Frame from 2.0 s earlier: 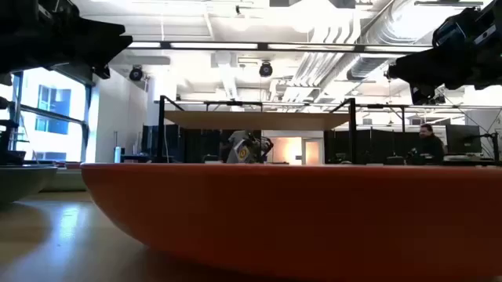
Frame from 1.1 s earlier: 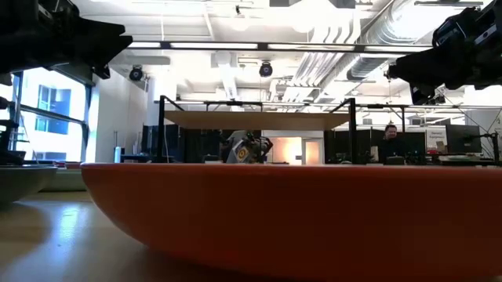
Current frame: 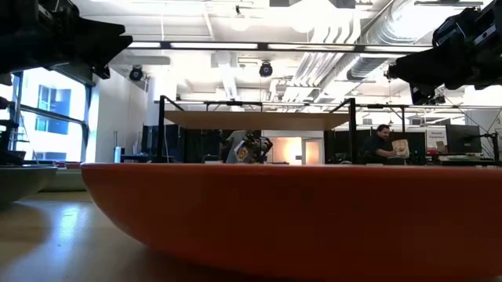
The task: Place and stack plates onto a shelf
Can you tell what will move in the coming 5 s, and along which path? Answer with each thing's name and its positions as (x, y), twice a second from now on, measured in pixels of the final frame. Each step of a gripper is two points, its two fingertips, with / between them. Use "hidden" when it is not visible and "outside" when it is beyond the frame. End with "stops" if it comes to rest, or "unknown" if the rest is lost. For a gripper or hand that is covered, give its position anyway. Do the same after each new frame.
robot's left gripper: (132, 39)/(125, 30) (133, 39)/(125, 30) (132, 39)/(125, 30) (135, 44)/(129, 33) (138, 52)/(135, 40) (131, 26)/(127, 12) outside (148, 0)/outside (152, 26)/(157, 20) stops
robot's right gripper: (397, 64)/(392, 70) (398, 64)/(392, 69) (396, 65)/(391, 71) (389, 65)/(386, 72) (384, 55)/(383, 62) (394, 21)/(394, 31) outside (402, 3)/(406, 5) (401, 56)/(403, 57) (399, 98)/(398, 100) (406, 140)/(403, 140)

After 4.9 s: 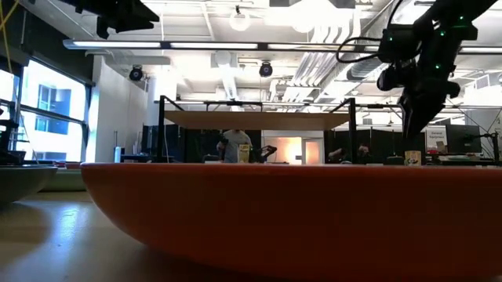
peach plate: hidden hidden hidden hidden hidden hidden (409, 168) (406, 152) (402, 137) (373, 98) (336, 70)
robot's right gripper: (407, 139)/(404, 139) (406, 148)/(402, 148) (413, 169)/(409, 169) (411, 180)/(407, 179) (413, 186)/(412, 185) (411, 176)/(411, 176) (414, 162)/(414, 162) (405, 139)/(405, 139) (399, 120)/(399, 120) (375, 84)/(375, 84) (339, 59)/(339, 59)

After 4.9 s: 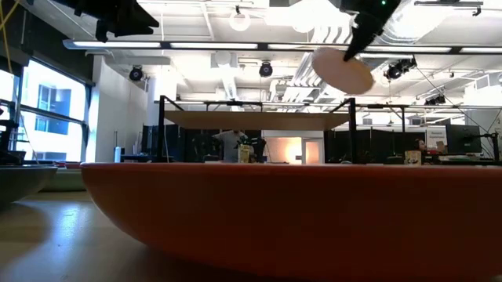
peach plate: (343, 71) (309, 67) (287, 84) (292, 103) (297, 106) (301, 107) stops
robot's right gripper: (343, 61)/(343, 61) (321, 62)/(321, 62) (312, 82)/(312, 82) (318, 101)/(318, 101) (322, 105)/(322, 105) (325, 106)/(325, 106) (325, 112)/(325, 112) (325, 112)/(325, 112) (321, 111)/(321, 111) (319, 110)/(319, 110) (324, 112)/(320, 112)

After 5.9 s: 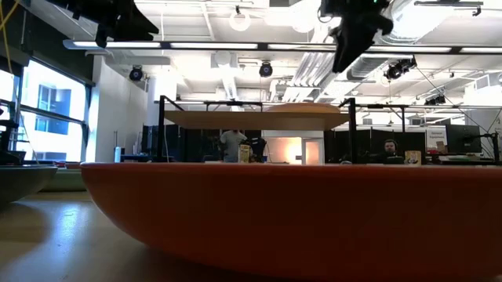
red-orange plate with label: hidden hidden hidden hidden hidden hidden hidden hidden hidden (442, 160) (431, 134)
robot's right gripper: (339, 72)/(336, 72) (374, 59)/(372, 65) (402, 85)/(400, 91) (432, 134)/(431, 139) (432, 154)/(429, 157) (428, 165)/(425, 166) (435, 191)/(432, 189) (437, 196)/(436, 196) (441, 178)/(441, 178) (437, 141)/(437, 141) (422, 95)/(422, 95)

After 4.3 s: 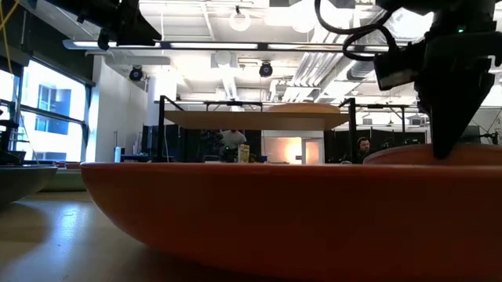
red-orange plate with label: (445, 170) (437, 144) (417, 119) (381, 77) (338, 45) (321, 60) (305, 75) (300, 93) (299, 103) (298, 107) (298, 109)
robot's right gripper: (440, 158)/(440, 158) (428, 110)/(428, 110) (410, 76)/(410, 76) (379, 21)/(379, 21) outside (325, 18)/(325, 18) (317, 62)/(317, 62) (317, 89)/(317, 89) (318, 101)/(318, 101) (319, 102)/(318, 102) (322, 104)/(319, 102)

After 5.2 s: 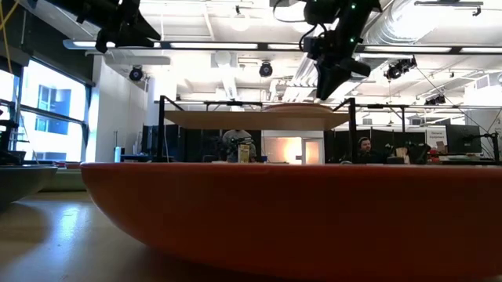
robot's left gripper: (155, 44)/(161, 39) (157, 44)/(163, 37) (167, 29)/(168, 16) outside outside (45, 72)/(36, 55) (10, 125)/outside (10, 155)/outside (21, 174)/(6, 176) (18, 192)/(5, 196) (24, 186)/(23, 186)
robot's right gripper: (322, 100)/(319, 98) (322, 79)/(320, 77) (322, 58)/(321, 57) (317, 49)/(317, 49) (315, 28)/(315, 31) (316, 19)/(317, 24) (314, 23)/(315, 28) (310, 33)/(311, 37) stops

